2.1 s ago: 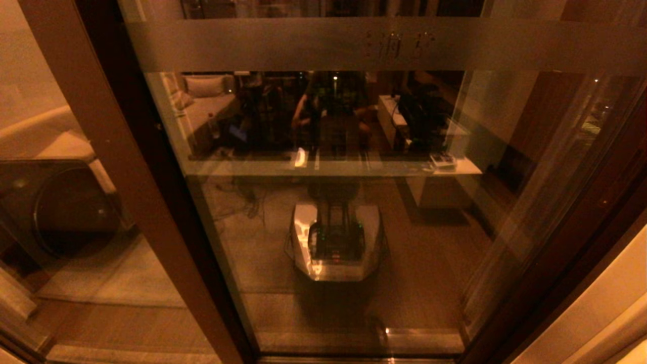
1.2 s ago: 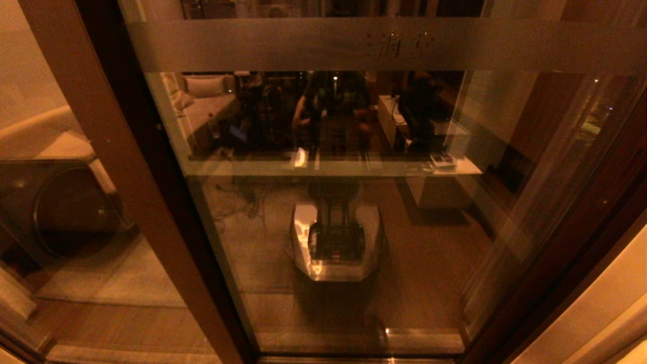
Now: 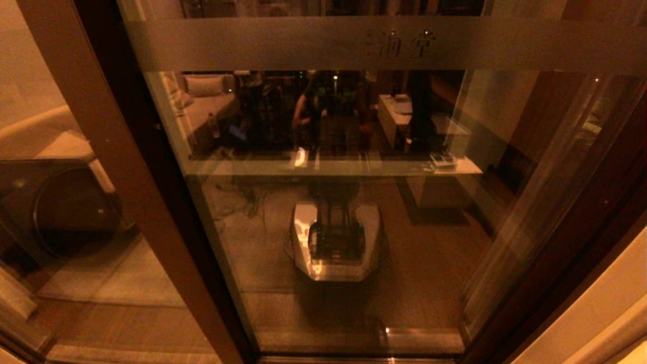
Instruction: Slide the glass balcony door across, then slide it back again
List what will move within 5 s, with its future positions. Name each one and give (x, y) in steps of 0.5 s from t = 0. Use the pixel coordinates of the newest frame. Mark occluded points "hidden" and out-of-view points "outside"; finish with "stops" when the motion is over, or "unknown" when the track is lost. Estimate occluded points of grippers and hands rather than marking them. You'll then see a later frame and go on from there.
robot's right gripper: outside outside outside outside outside outside outside (643, 155) outside outside (643, 153)

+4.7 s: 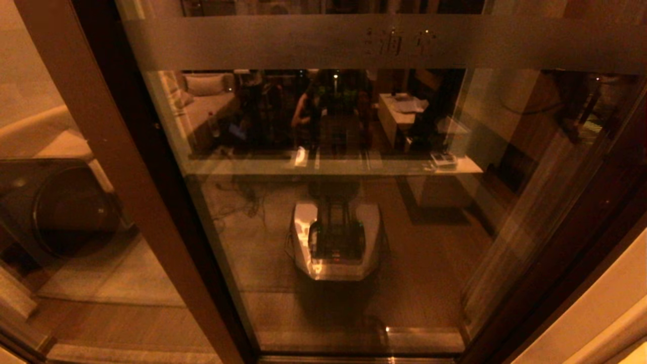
robot's right gripper: outside (640, 153) (633, 155) (625, 155) (618, 157) (620, 159) (644, 156) outside outside outside outside

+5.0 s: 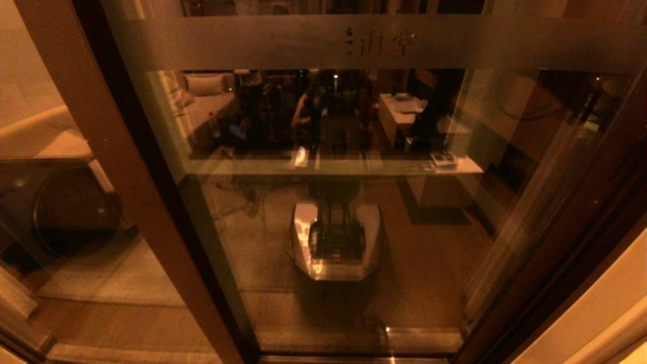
sliding glass door: (362, 174) (362, 174) (361, 174) (359, 174) (356, 174) (349, 174) (339, 174) (326, 174) (316, 174) (307, 174) (299, 174)
robot's right gripper: outside outside outside (642, 147) (637, 147) (631, 149) (615, 152) (600, 153) (582, 154) (566, 157) (555, 156)

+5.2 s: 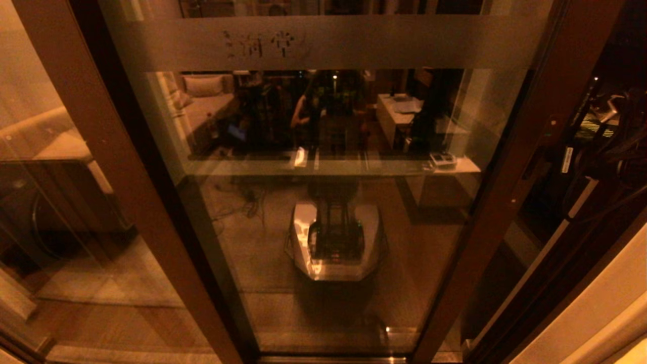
sliding glass door: (297, 174) (289, 174) (278, 174) (272, 174) (268, 174) (261, 174) (255, 174) (251, 174) (242, 174) (230, 174) (219, 174)
robot's right gripper: (549, 155) (536, 156) (522, 157) (512, 155) (502, 154) (491, 154) (478, 153) (465, 153) (448, 157) (431, 162) (416, 166)

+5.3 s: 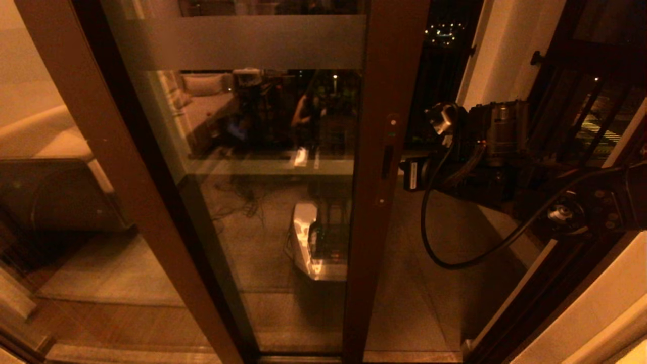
robot's right gripper: (406, 166) (397, 169) (391, 173) (449, 177) outside outside stops

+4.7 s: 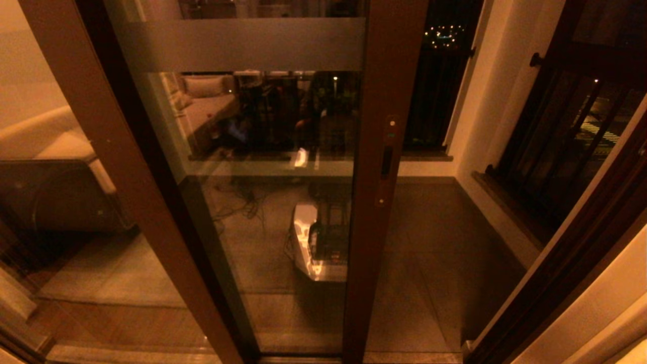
robot's left gripper: outside outside outside (201, 17) (360, 62) (437, 122) (448, 150) (422, 155) (407, 156) (397, 156) (392, 154)

